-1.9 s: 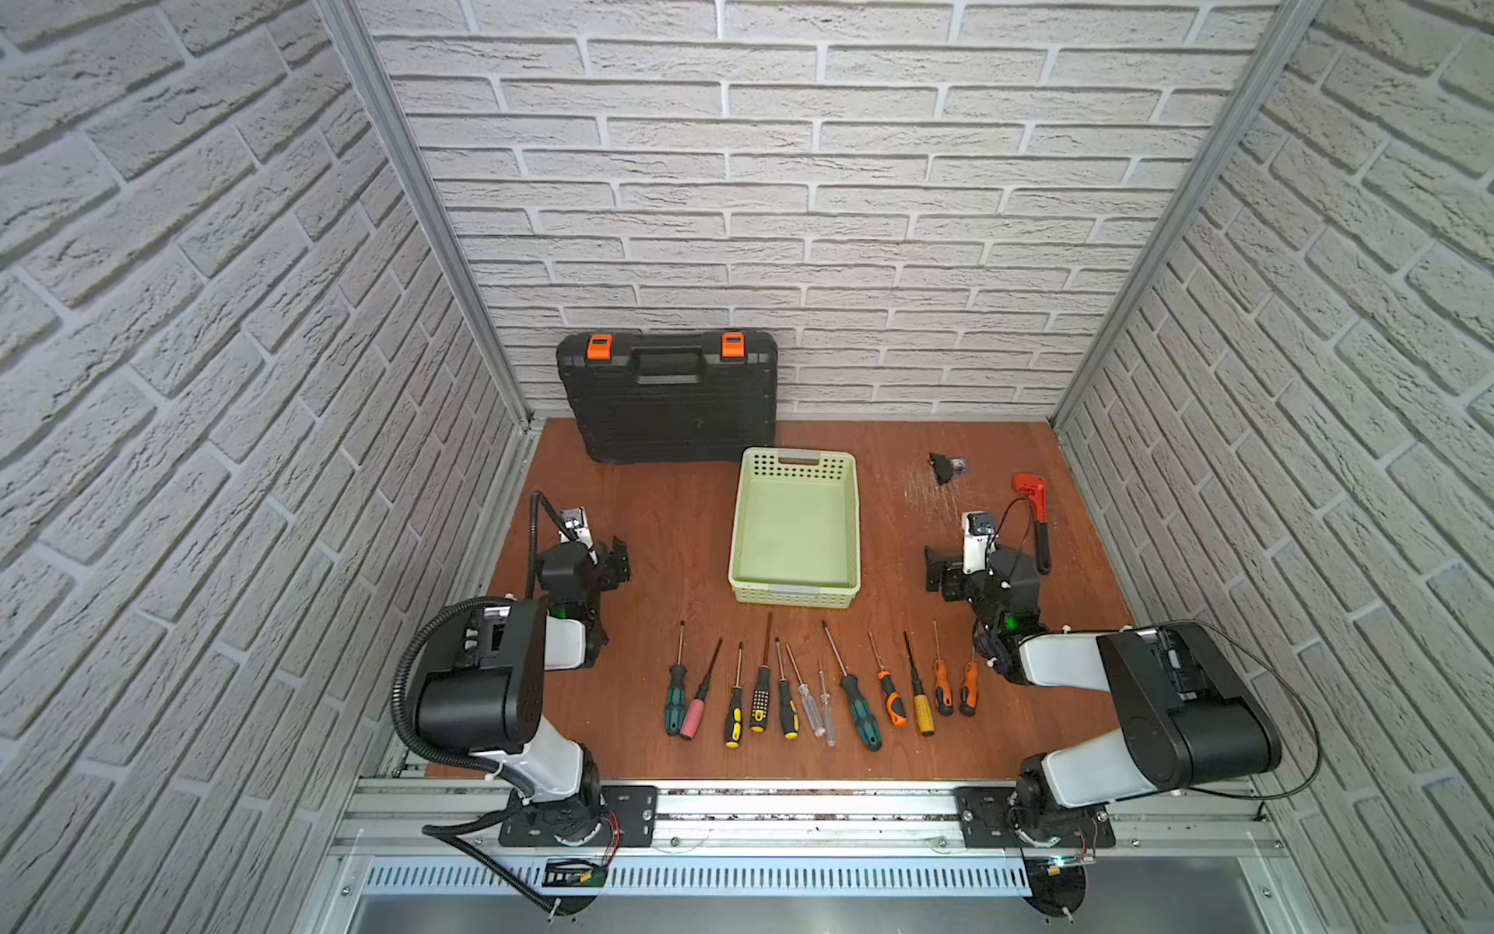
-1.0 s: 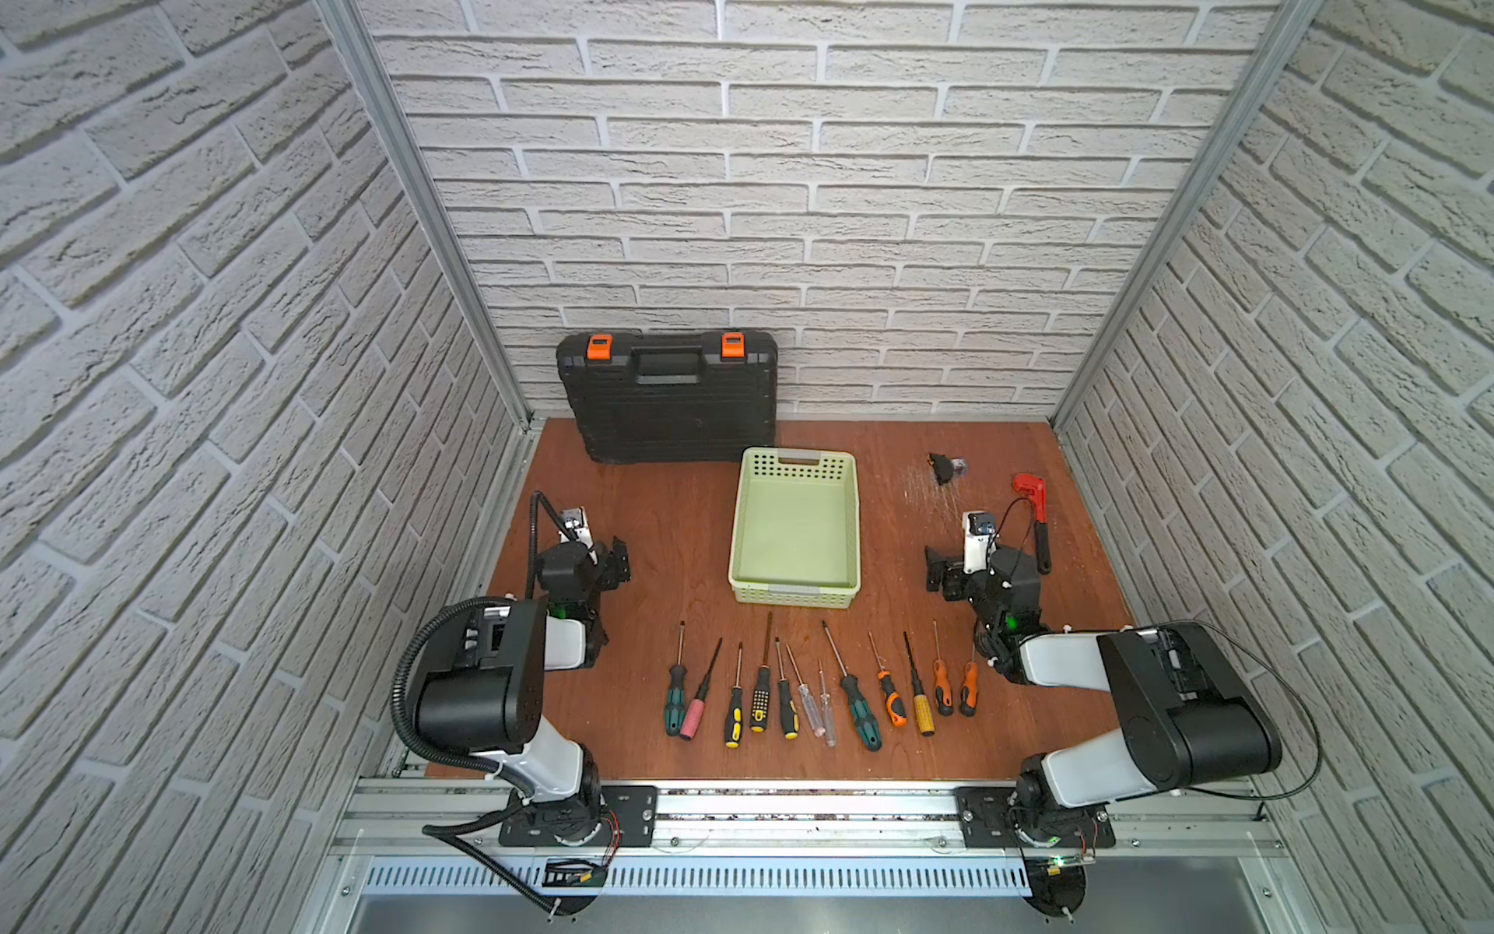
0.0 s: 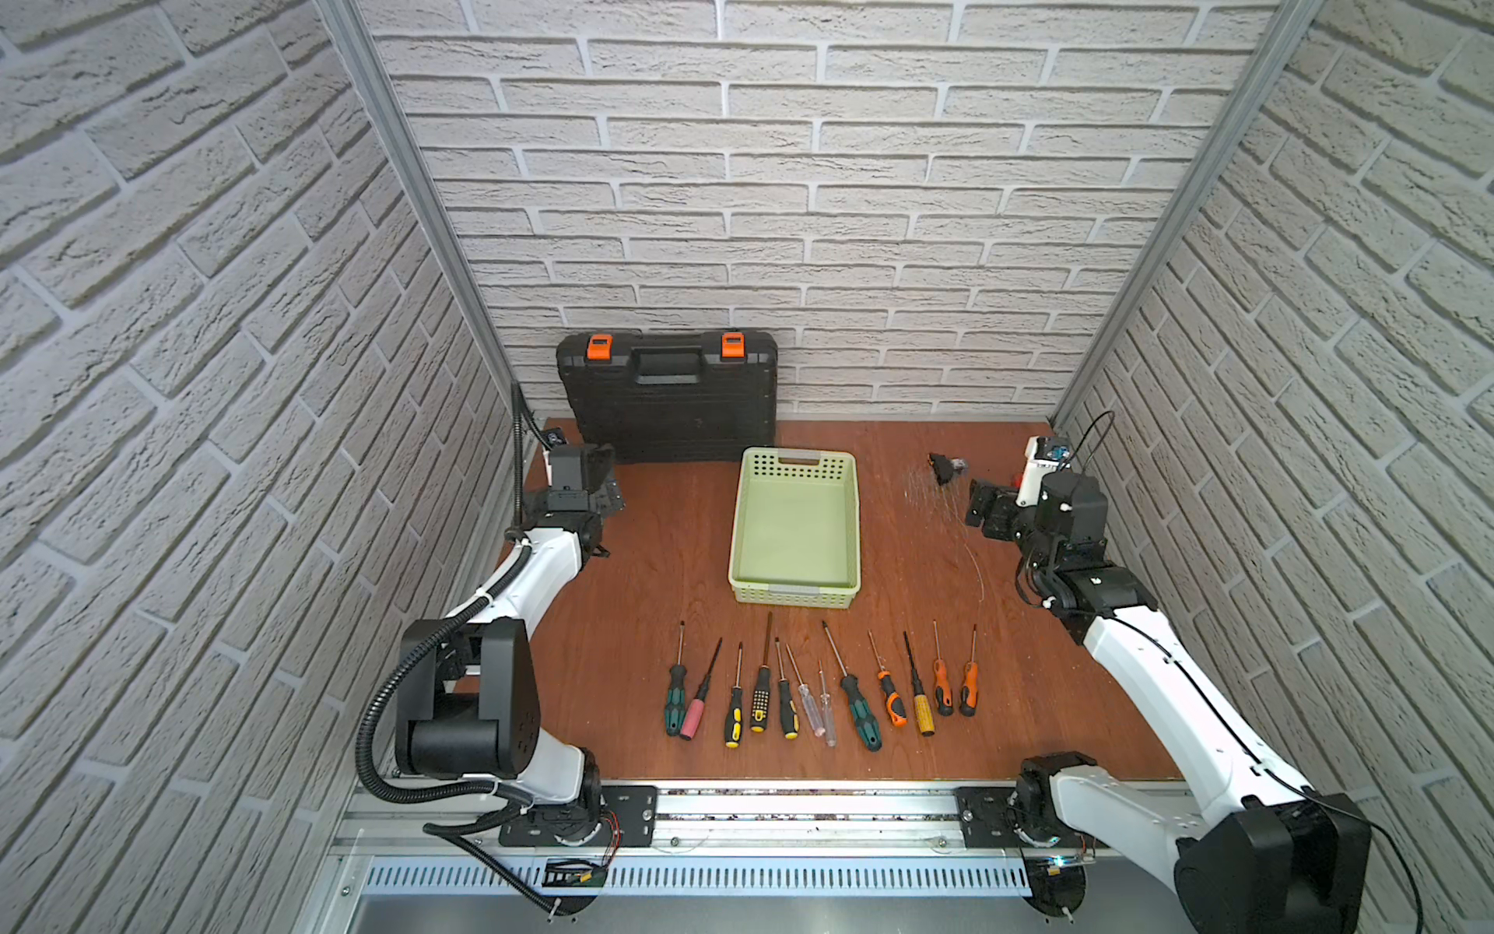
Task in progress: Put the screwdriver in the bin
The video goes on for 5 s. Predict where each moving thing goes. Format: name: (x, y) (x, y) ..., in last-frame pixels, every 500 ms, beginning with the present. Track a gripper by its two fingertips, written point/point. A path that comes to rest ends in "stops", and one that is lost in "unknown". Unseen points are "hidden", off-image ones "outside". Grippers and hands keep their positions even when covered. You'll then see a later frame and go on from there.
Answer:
small orange and black screwdriver: (969, 677) (969, 677) (969, 677) (969, 677) (966, 677) (966, 675) (901, 579) (849, 523) (816, 529) (808, 541) (804, 544)
robot's left gripper: (546, 502)/(601, 485) (607, 535)/(663, 522) (614, 559)/(669, 538) (613, 562)/(667, 540) (613, 560)/(667, 538) (597, 555)/(653, 533) (586, 545)/(644, 525) (604, 569)/(659, 548) (612, 576)/(668, 557) stops
robot's right gripper: (975, 485)/(1031, 494) (981, 618)/(1013, 631) (963, 678)/(992, 690) (957, 679)/(981, 688) (956, 683)/(972, 690) (961, 678)/(973, 683) (925, 568)/(935, 571) (817, 513)/(825, 515) (804, 531)/(813, 533) (799, 545)/(808, 545) (796, 545)/(811, 545)

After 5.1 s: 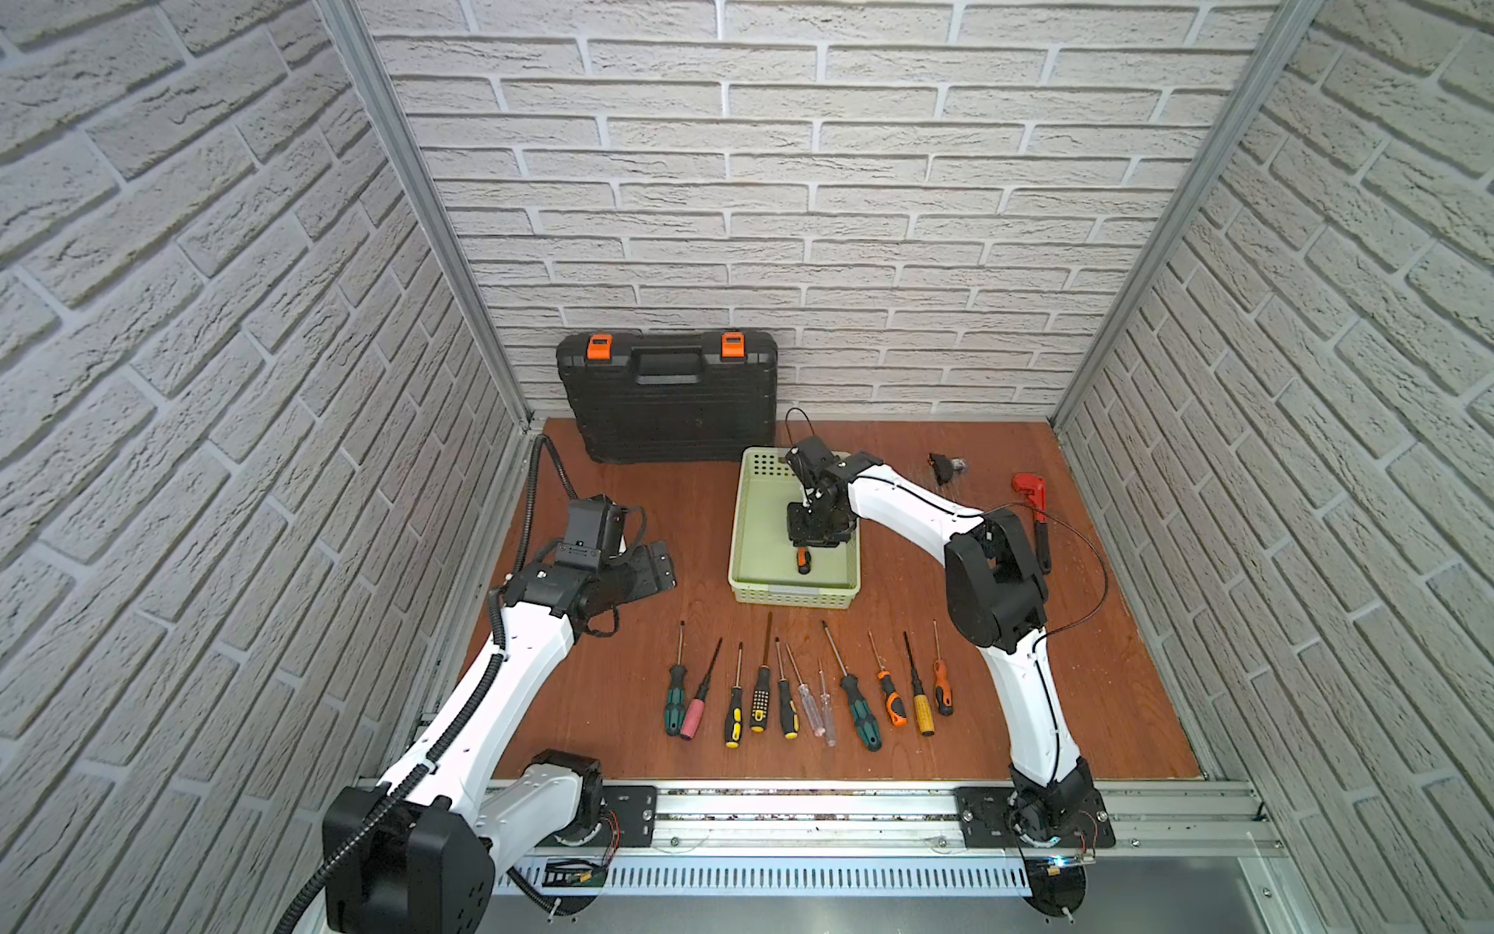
green and black screwdriver: (677, 686) (677, 686) (677, 686) (677, 686) (677, 686) (672, 668) (694, 588) (756, 525) (767, 534) (778, 542) (785, 544)
robot's left gripper: (616, 584)/(671, 566) (646, 615)/(692, 603) (658, 668)/(701, 663) (654, 697)/(689, 691) (665, 697)/(686, 693) (660, 683)/(676, 680) (688, 581)/(703, 578) (766, 517)/(779, 516) (784, 531)/(797, 530) (779, 547)/(792, 547) (778, 545)/(798, 545)
robot's right gripper: (795, 543)/(810, 543) (789, 496)/(805, 495) (781, 502)/(795, 501) (780, 511)/(791, 511) (779, 511)/(790, 511) (779, 510)/(790, 509) (795, 524)/(805, 525) (848, 516)/(865, 514) (901, 587)/(923, 586) (911, 636)/(933, 635) (911, 646)/(933, 645)

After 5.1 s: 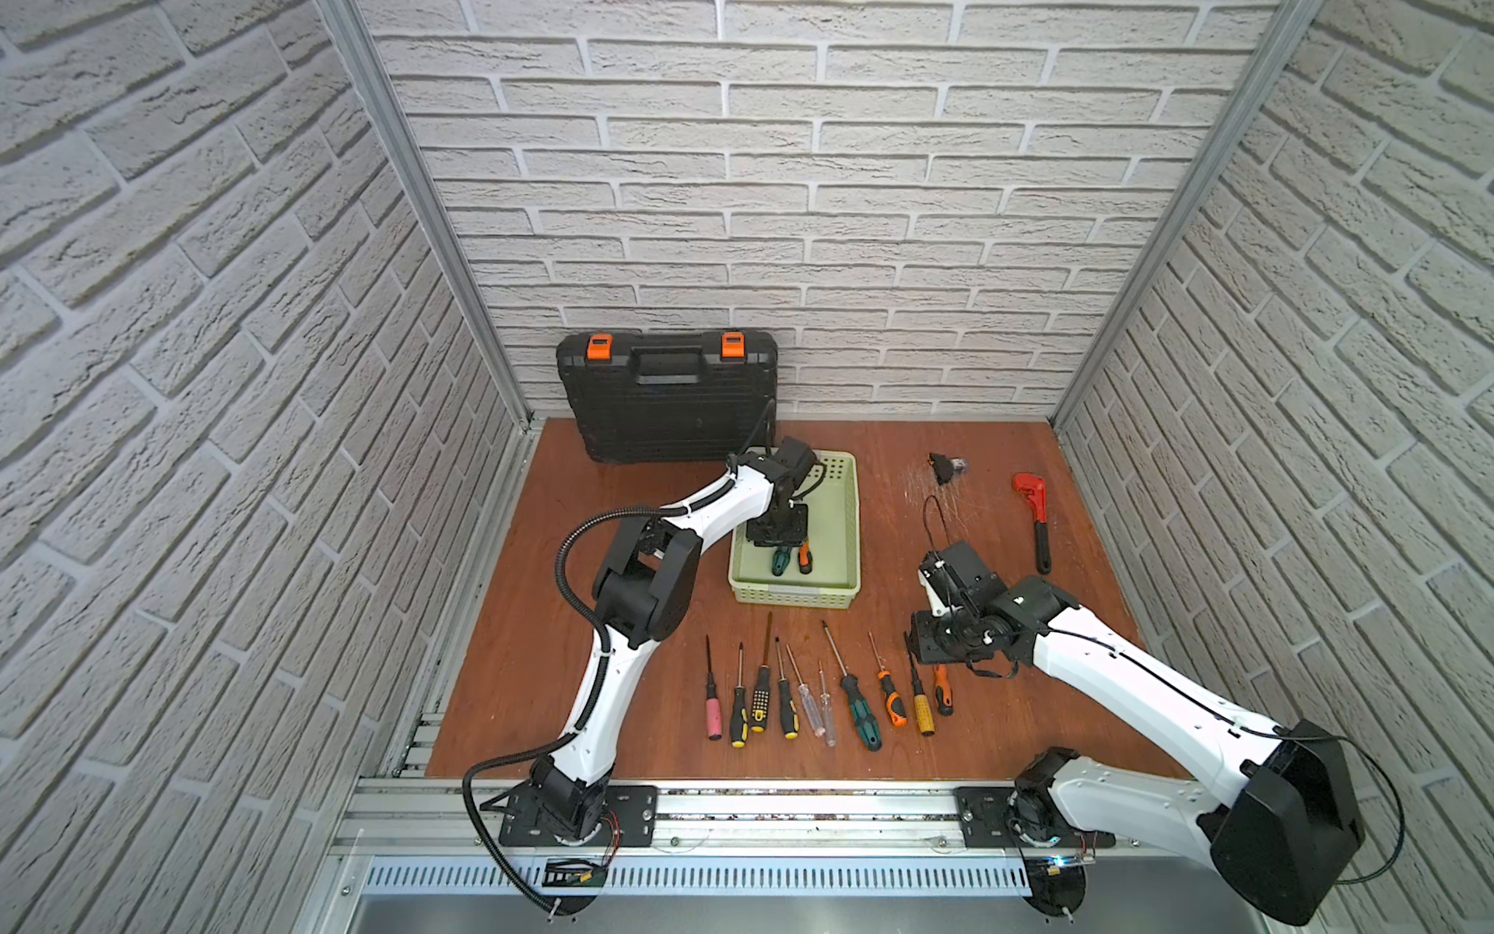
small orange and black screwdriver: (941, 677) (941, 677) (941, 677) (941, 677) (941, 675) (941, 637) (897, 599) (854, 561) (819, 530) stops
robot's left gripper: (778, 544)/(799, 544) (770, 502)/(797, 502) (736, 521)/(765, 519) (718, 518)/(746, 514) (710, 515)/(738, 511) (701, 520)/(730, 516) (680, 552)/(709, 545) (661, 563)/(692, 554) (648, 572)/(680, 562) stops
robot's right gripper: (911, 645)/(935, 645) (922, 650)/(951, 652) (930, 673)/(960, 677) (933, 677)/(948, 679) (936, 674)/(945, 676) (933, 631)/(942, 633) (890, 543)/(898, 545) (816, 510)/(823, 510) (814, 524)/(821, 524) stops

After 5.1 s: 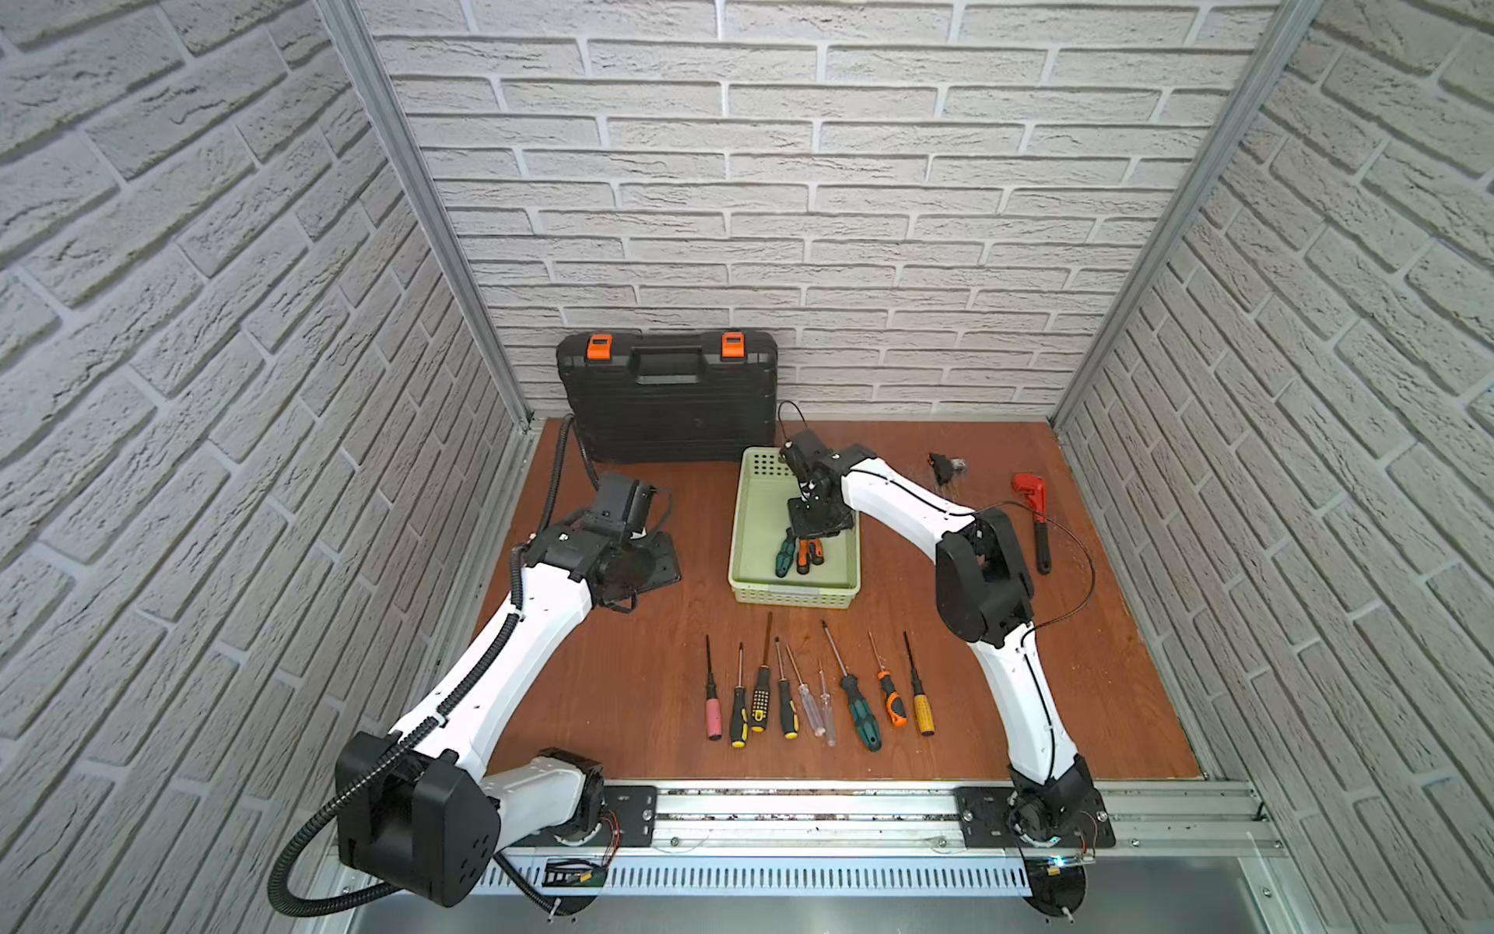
pink-handled screwdriver: (712, 693) (712, 693) (712, 693) (712, 693) (712, 693) (707, 693) (730, 591) (754, 521) (768, 521) (766, 531) (767, 535)
robot's left gripper: (644, 576)/(676, 565) (642, 570)/(675, 559) (681, 624)/(714, 616) (702, 707)/(735, 704) (696, 716)/(722, 713) (703, 712)/(715, 711) (701, 613)/(714, 611) (758, 526)/(769, 527) (763, 533)/(774, 534) (762, 542)/(772, 543) (760, 545)/(777, 547)
robot's right gripper: (808, 533)/(815, 532) (805, 535)/(816, 533) (802, 493)/(820, 489) (810, 537)/(828, 533) (807, 539)/(823, 536) (807, 540)/(822, 537) (808, 539)/(823, 536) (848, 542)/(866, 538) (878, 578)/(895, 572) (887, 597)/(905, 591) (890, 607)/(908, 601)

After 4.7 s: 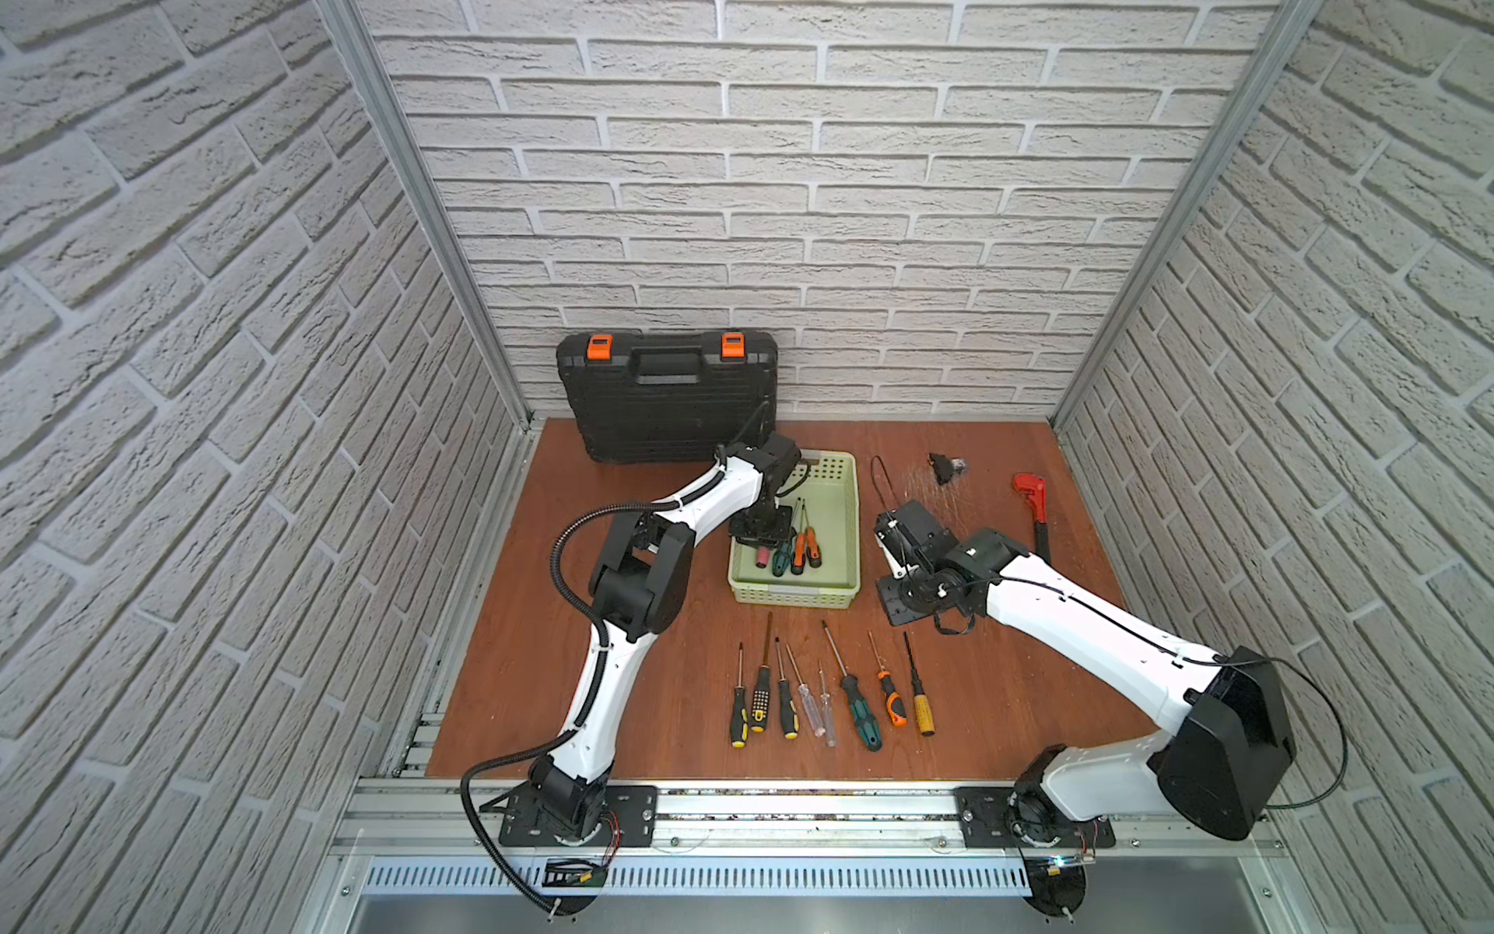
yellow-handled screwdriver: (917, 689) (917, 689) (917, 689) (917, 689) (917, 689) (923, 679) (876, 571) (820, 546) stops
robot's left gripper: (762, 546)/(772, 547) (760, 544)/(778, 546) (745, 525)/(769, 525) (706, 571)/(735, 570) (693, 578)/(722, 576) (690, 574)/(719, 571) (682, 564)/(710, 560) (660, 580)/(689, 573) stops
robot's right gripper: (889, 603)/(907, 597) (888, 609)/(906, 604) (906, 646)/(927, 642) (916, 690)/(940, 687) (912, 708)/(929, 706) (917, 704)/(928, 704) (881, 581)/(891, 580) (807, 553)/(815, 552) (801, 558)/(809, 558) (797, 552)/(809, 552) (799, 542)/(812, 542)

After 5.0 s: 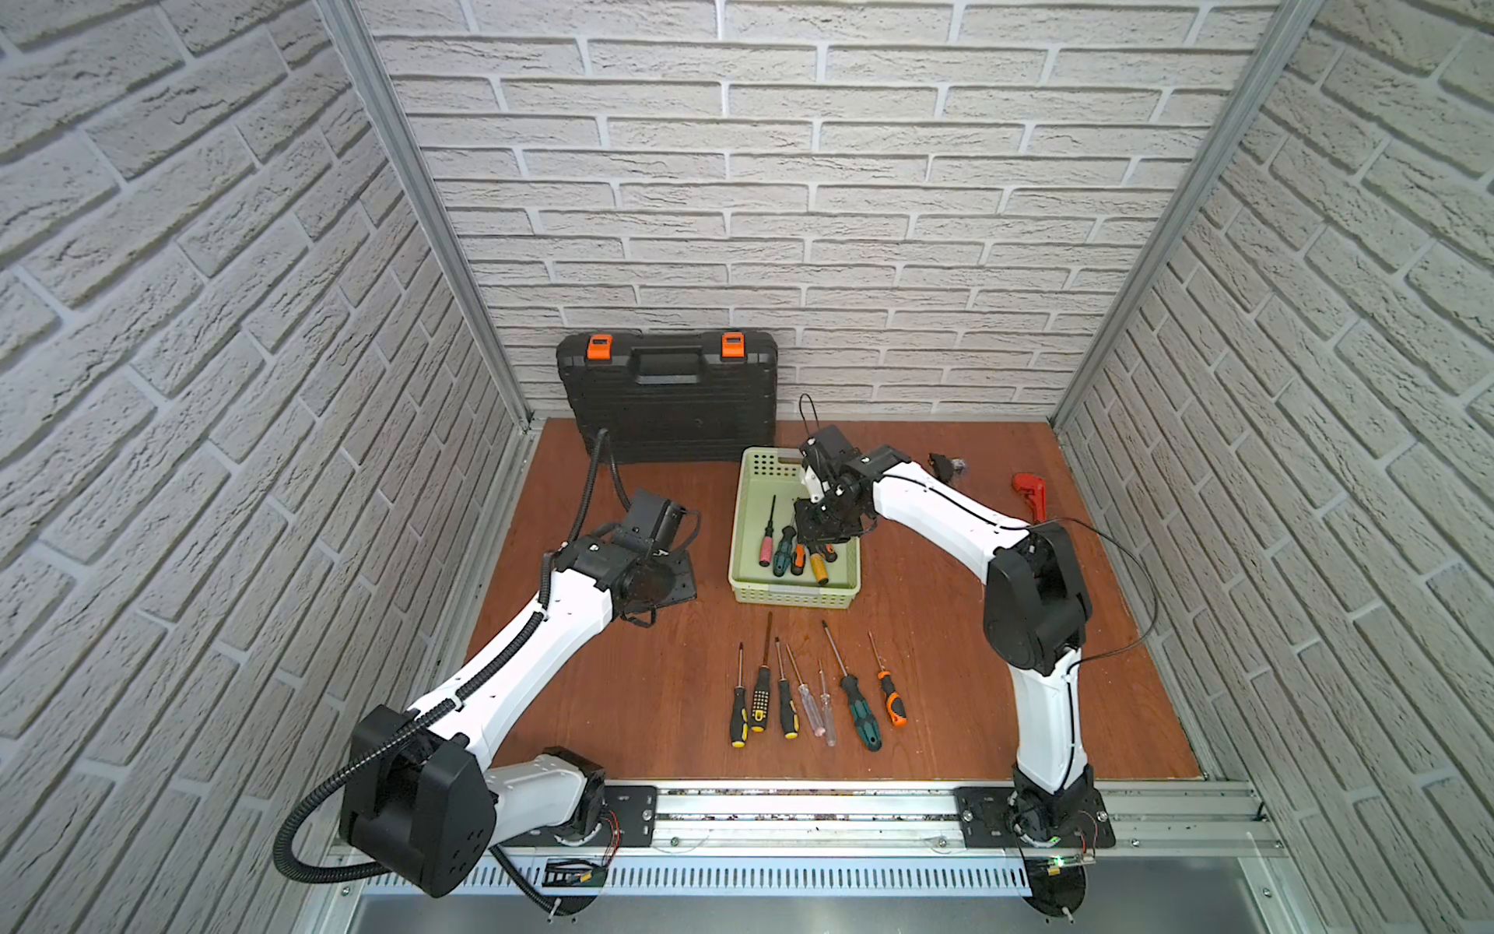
black and yellow screwdriver: (738, 703) (738, 703) (738, 703) (738, 703) (738, 703) (732, 703) (717, 700) (728, 572) (789, 521) (780, 531) (774, 538)
robot's left gripper: (661, 590)/(690, 583) (682, 601)/(710, 597) (707, 691)/(734, 694) (730, 717)/(756, 719) (723, 719)/(748, 720) (726, 723)/(741, 723) (713, 721)/(728, 720) (727, 588)/(742, 585) (788, 526)/(801, 527) (776, 549)/(789, 551) (769, 554)/(784, 556)
robot's right gripper: (799, 540)/(813, 539) (806, 530)/(820, 528) (818, 548)/(831, 546) (815, 545)/(828, 544) (814, 549)/(825, 548) (813, 550)/(825, 549) (810, 551)/(821, 550) (814, 546)/(826, 545) (853, 548)/(866, 546) (868, 571)/(882, 569) (865, 574)/(879, 572)

